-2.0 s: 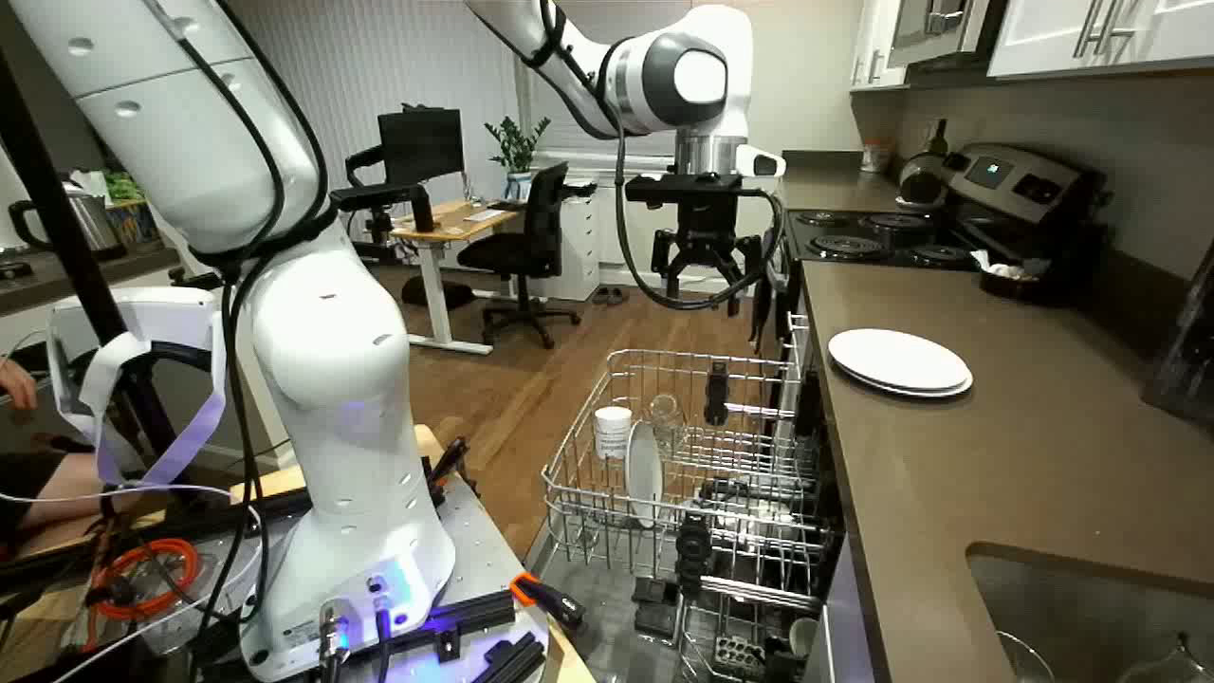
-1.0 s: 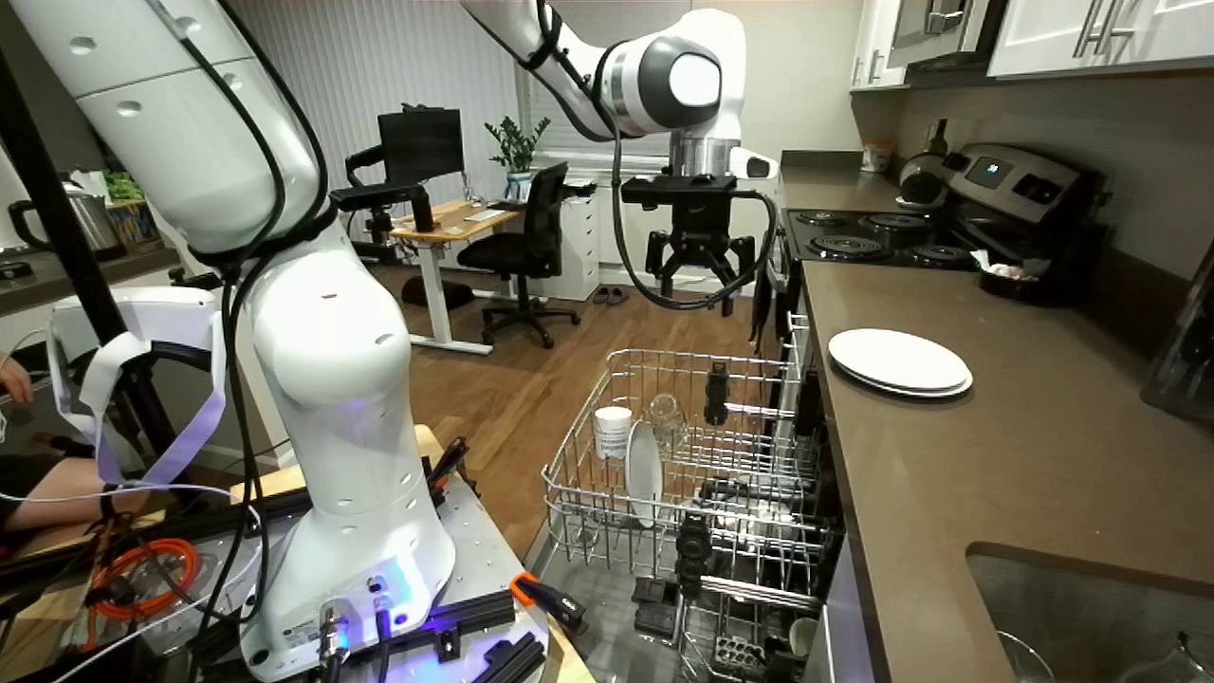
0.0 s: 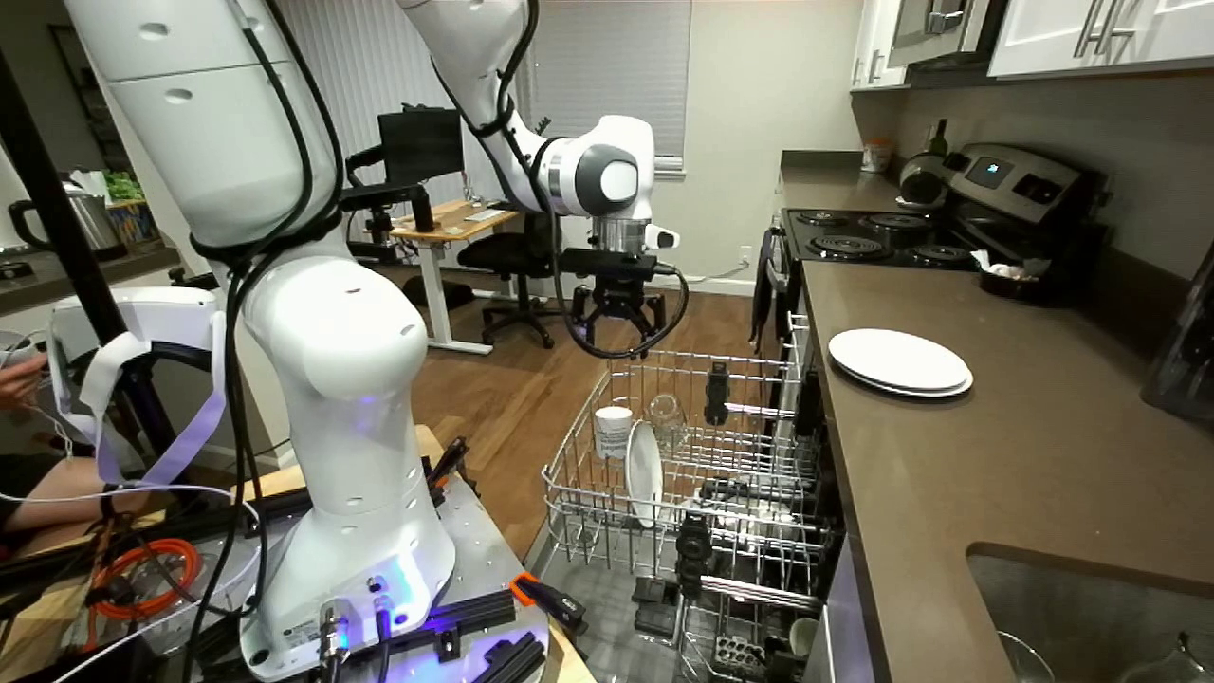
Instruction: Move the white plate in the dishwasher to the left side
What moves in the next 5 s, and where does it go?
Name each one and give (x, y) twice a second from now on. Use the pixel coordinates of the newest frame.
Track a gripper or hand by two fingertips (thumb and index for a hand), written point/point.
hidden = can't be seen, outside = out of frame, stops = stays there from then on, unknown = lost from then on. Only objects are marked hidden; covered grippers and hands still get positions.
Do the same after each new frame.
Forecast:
human hand on the right: (30, 347)/(46, 362) (37, 281)/(28, 300) (38, 334)/(51, 355) (36, 359)/(55, 380) (38, 364)/(57, 385) (37, 357)/(55, 378) (35, 349)/(53, 369) (34, 342)/(51, 361) (34, 354)/(51, 371) stops
gripper: (642, 358)/(592, 350) (638, 370)/(591, 362) (654, 371)/(609, 365) (672, 425)/(628, 416) (674, 449)/(631, 438) (674, 446)/(631, 436) (686, 417)/(642, 410) (653, 440)/(610, 430) (644, 441)/(601, 429) (632, 445)/(604, 435) (633, 442)/(626, 440)

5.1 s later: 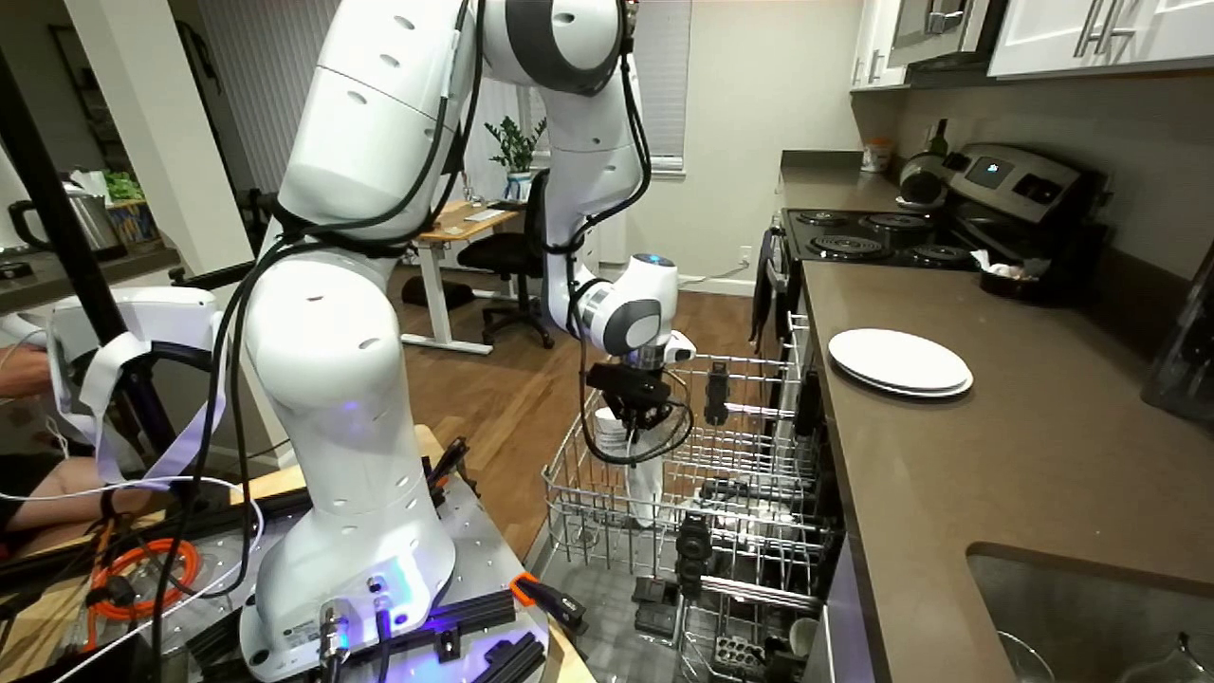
white plate: (643, 472) (645, 460) (652, 433) (670, 396) (675, 378) (666, 382) (672, 370) (688, 369) (709, 379) (731, 390) (735, 396)
human hand on the right: (42, 349)/(59, 368) (45, 295)/(65, 318) (55, 241)/(84, 266) (87, 231)/(126, 250) (84, 258)/(109, 276) (56, 269)/(86, 283) (88, 281)/(125, 294) (116, 302)/(146, 319) (142, 327)/(167, 346) (167, 353)/(188, 372) (173, 360)/(196, 376)
gripper: (634, 441)/(629, 439) (638, 432)/(635, 431) (639, 399)/(636, 398) (663, 354)/(660, 354) (661, 344)/(658, 344) (659, 345)/(656, 345) (663, 335)/(660, 335) (687, 330)/(684, 329) (717, 336)/(715, 336) (730, 355)/(727, 354) (736, 364)/(733, 363)

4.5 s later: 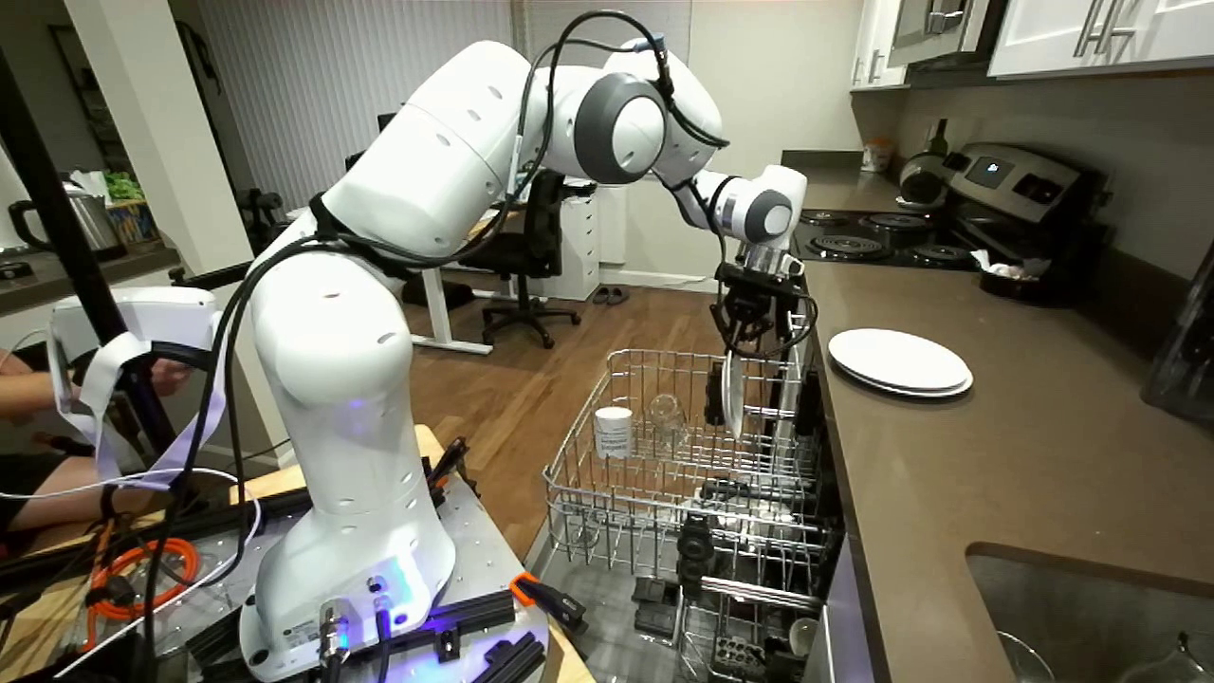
white plate: (732, 391) (735, 396) (738, 400) (738, 401) (740, 406) (740, 420) stops
human hand on the right: (169, 355)/(190, 374) (173, 360)/(197, 376) (160, 356)/(186, 370) (65, 313)/(86, 333) (77, 340)/(98, 357) (85, 356)/(106, 373) (76, 343)/(98, 361) (67, 329)/(90, 348) (71, 275)/(102, 287) (39, 258)/(62, 276) (25, 250)/(32, 262)
gripper: (731, 356)/(728, 355) (736, 364)/(733, 363) (737, 364)/(734, 363) (738, 365)/(735, 364) (741, 369)/(738, 368) (742, 384)/(740, 383) (743, 392)/(738, 390) (759, 387)/(734, 378) (775, 370)/(736, 355) (776, 347)/(734, 331) (783, 327)/(739, 312)

